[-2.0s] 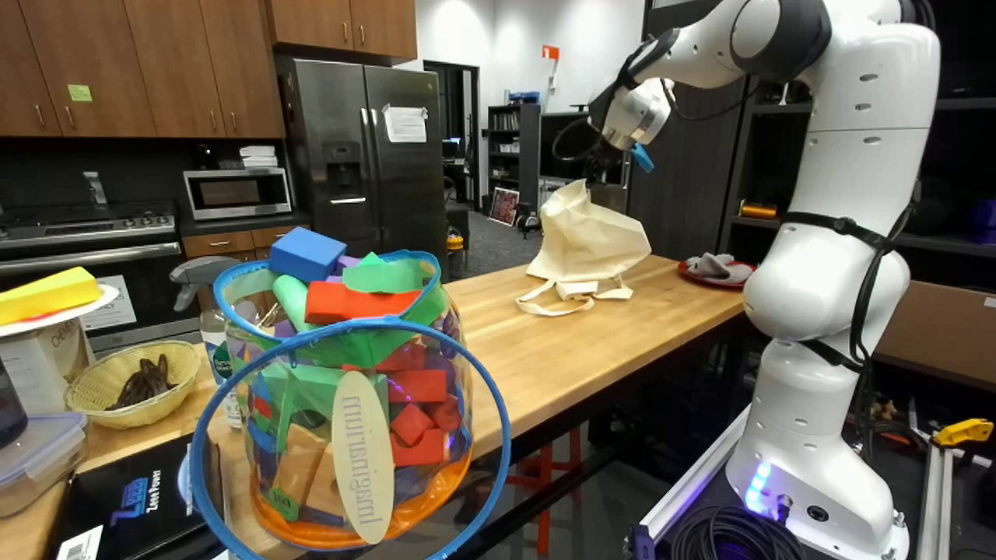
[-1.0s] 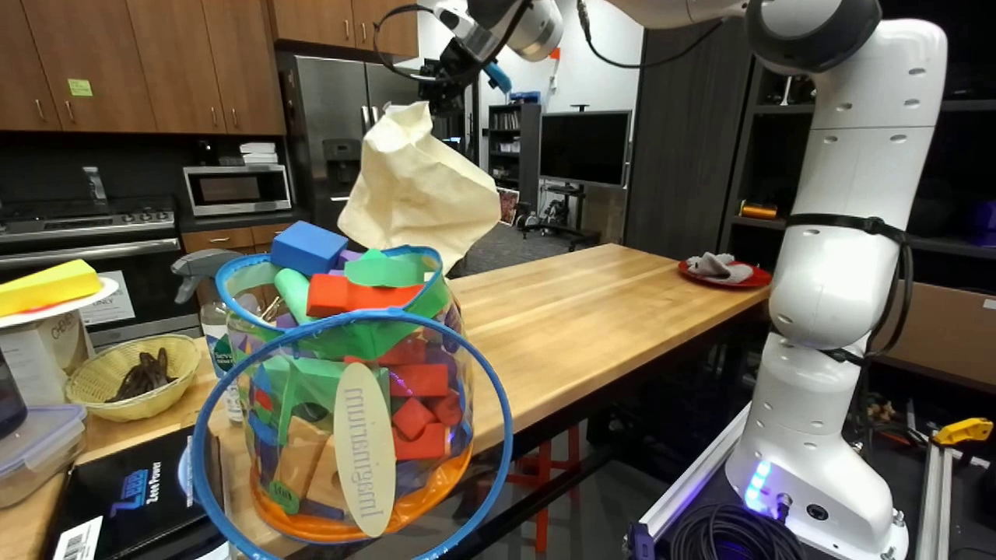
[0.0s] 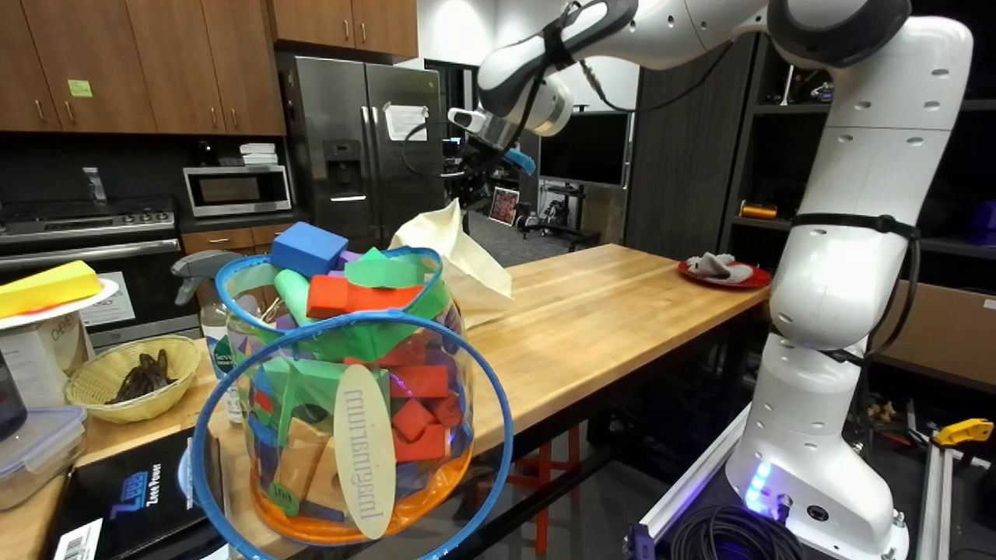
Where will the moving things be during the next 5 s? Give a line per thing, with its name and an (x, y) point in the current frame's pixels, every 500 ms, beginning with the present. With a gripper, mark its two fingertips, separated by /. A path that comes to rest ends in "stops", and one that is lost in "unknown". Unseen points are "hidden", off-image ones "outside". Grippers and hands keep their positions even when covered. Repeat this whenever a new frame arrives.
cream canvas tote bag: (447, 272) (470, 280) (509, 279) (553, 276) (570, 272) (548, 267) (526, 263) (510, 271) (496, 285) (487, 297) (525, 295)
gripper: (451, 223)/(452, 224) (491, 244)/(491, 245) (540, 240)/(540, 240) (596, 238)/(596, 238) (637, 237)/(637, 238) (620, 239)/(620, 240) (528, 221)/(529, 222) (471, 214)/(471, 214) (454, 240)/(455, 240) (503, 289)/(503, 290) (536, 303)/(536, 303)

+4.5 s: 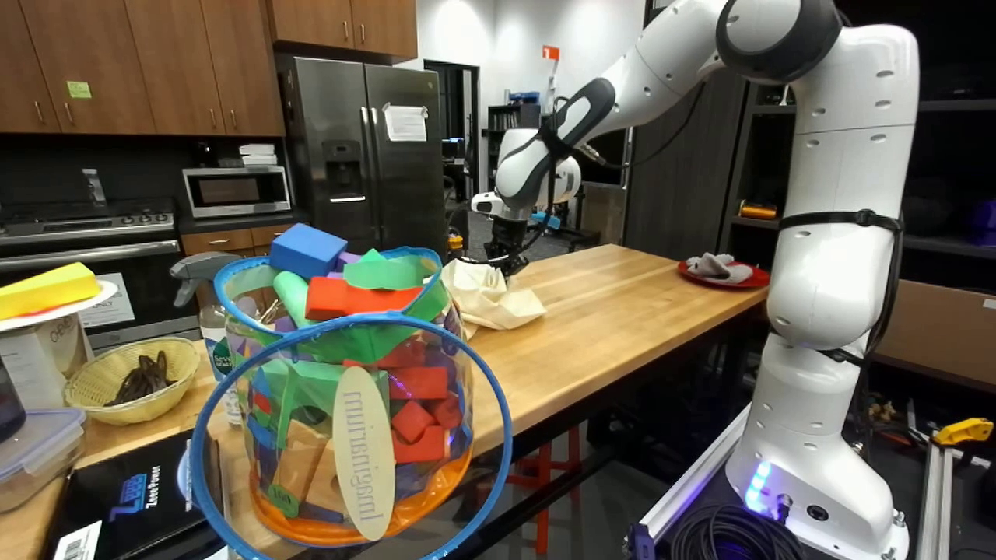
cream canvas tote bag: (484, 297) (522, 295) (560, 293) (600, 291) (654, 288) (622, 280) (593, 271) (566, 260) (536, 258) (497, 271) (465, 293)
gripper: (499, 287)/(500, 287) (533, 302)/(533, 302) (589, 307)/(589, 308) (640, 311)/(640, 312) (692, 309)/(692, 309) (661, 298)/(660, 298) (622, 275)/(622, 275) (569, 224)/(569, 225) (531, 219)/(531, 220) (495, 238)/(495, 239) (440, 269)/(441, 269)

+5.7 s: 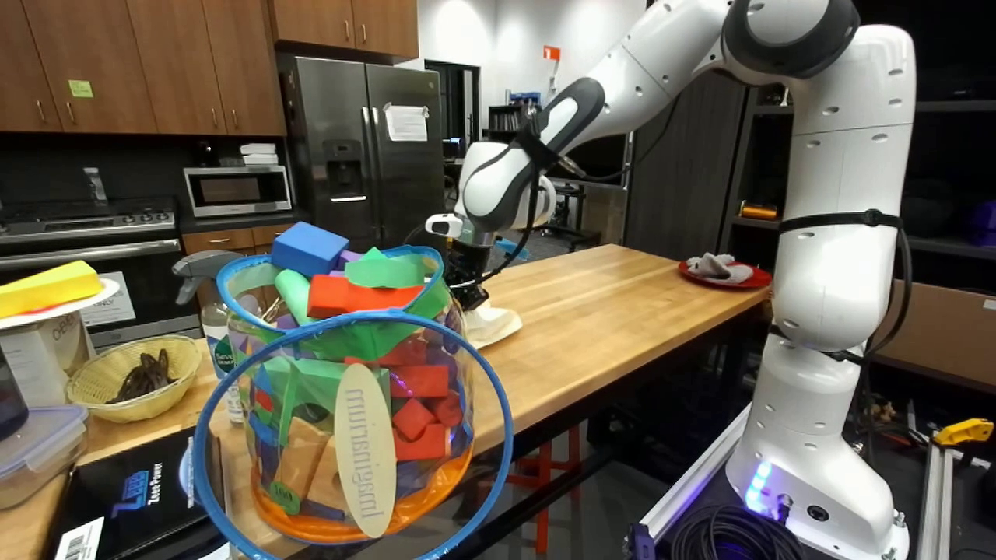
cream canvas tote bag: (451, 319) (491, 322) (548, 303) (598, 293) (625, 288) (589, 276) (542, 269) (480, 272) (432, 283) (442, 288) (489, 289)
gripper: (454, 324)/(455, 325) (527, 343)/(528, 344) (588, 325)/(588, 326) (649, 312)/(649, 313) (655, 307)/(655, 307) (589, 259)/(589, 260) (539, 230)/(540, 231) (479, 226)/(479, 226) (429, 239)/(430, 240) (446, 245)/(446, 246) (527, 246)/(527, 247)

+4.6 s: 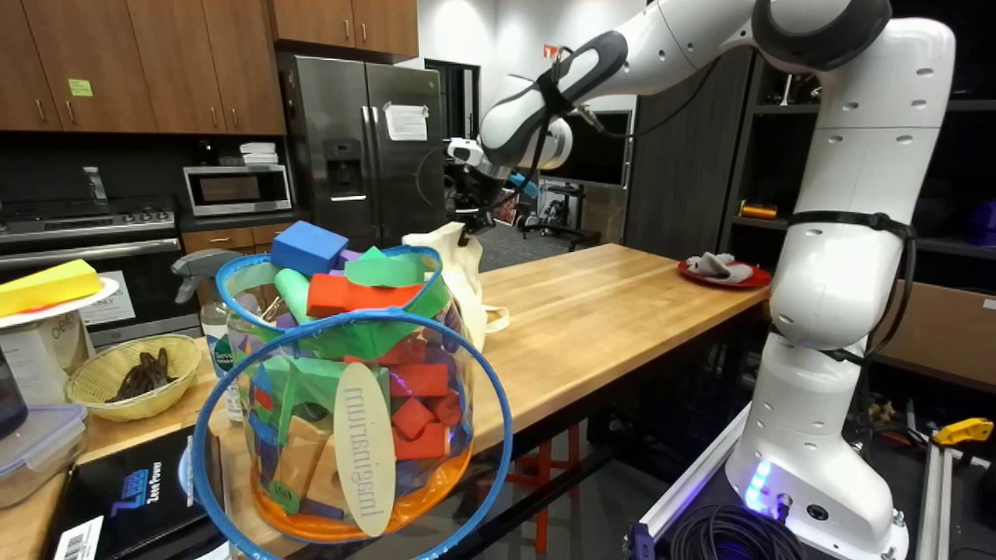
cream canvas tote bag: (445, 289) (500, 289) (555, 289) (548, 294) (532, 300) (503, 291) (496, 268) (506, 229) (560, 207) (618, 225) (635, 273)
gripper: (460, 246)/(460, 246) (543, 246)/(544, 247) (612, 261)/(612, 262) (655, 296)/(655, 297) (599, 306)/(600, 306) (523, 298)/(524, 298) (498, 225)/(498, 225) (501, 146)/(502, 146) (573, 113)/(574, 114) (643, 149)/(643, 149) (639, 240)/(639, 240)

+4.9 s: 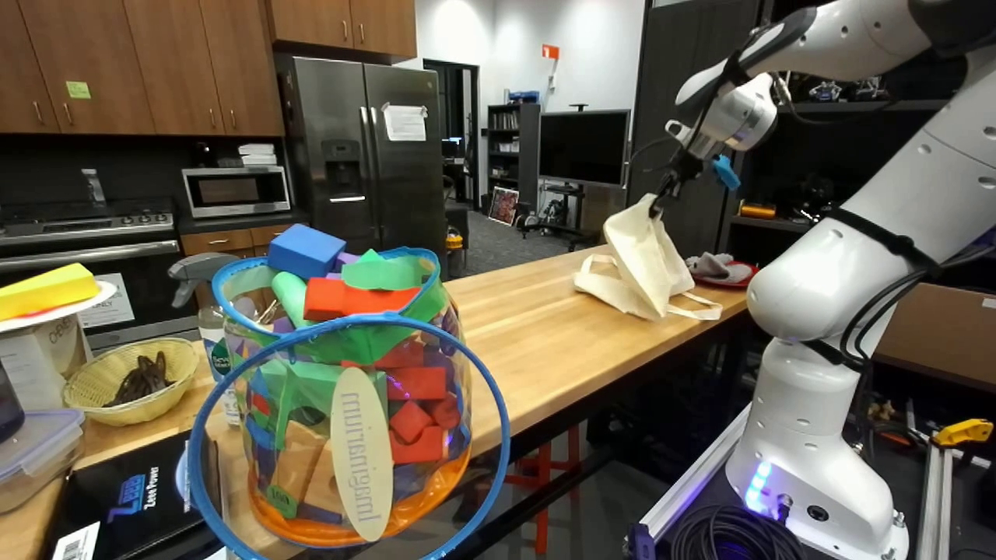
cream canvas tote bag: (644, 266) (609, 294) (574, 321) (563, 311) (556, 294) (551, 278) (575, 279) (599, 280) (604, 293) (555, 317) (524, 335)
gripper: (649, 215)/(649, 216) (599, 289)/(600, 289) (545, 320)/(546, 320) (489, 294)/(489, 295) (502, 245)/(502, 245) (545, 230)/(545, 230) (583, 228)/(583, 229) (615, 242)/(615, 243) (617, 276)/(617, 277) (565, 296)/(566, 297) (516, 315)/(516, 316)

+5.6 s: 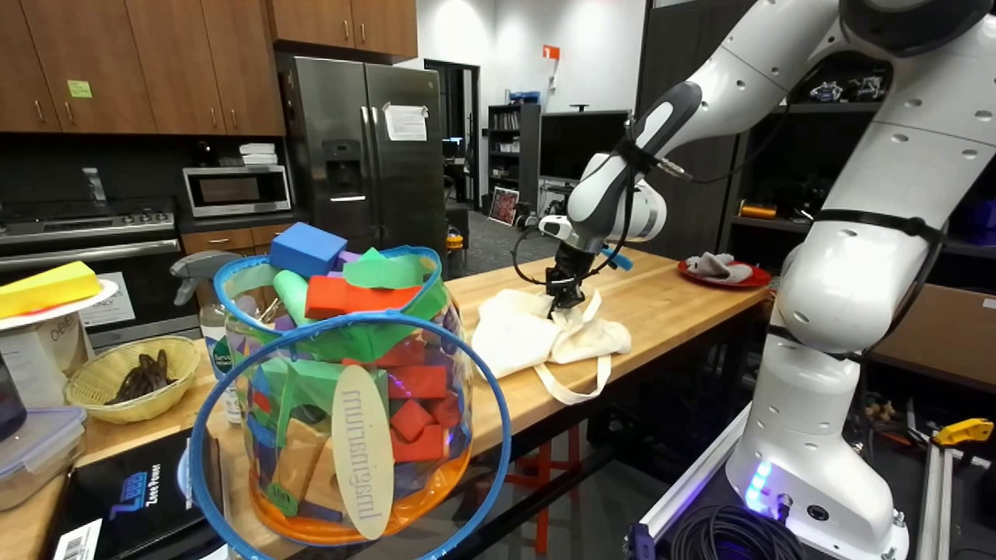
cream canvas tote bag: (546, 334) (569, 328) (592, 321) (609, 311) (604, 290) (589, 265) (541, 228) (492, 191) (494, 175) (535, 193) (575, 211)
gripper: (550, 319)/(550, 320) (576, 319)/(577, 319) (590, 322)/(591, 323) (621, 313)/(621, 314) (631, 283)/(631, 284) (568, 217)/(568, 218) (527, 165)/(527, 166) (481, 105)/(481, 106) (535, 86)/(535, 87) (640, 125)/(640, 125) (579, 138)/(579, 139)

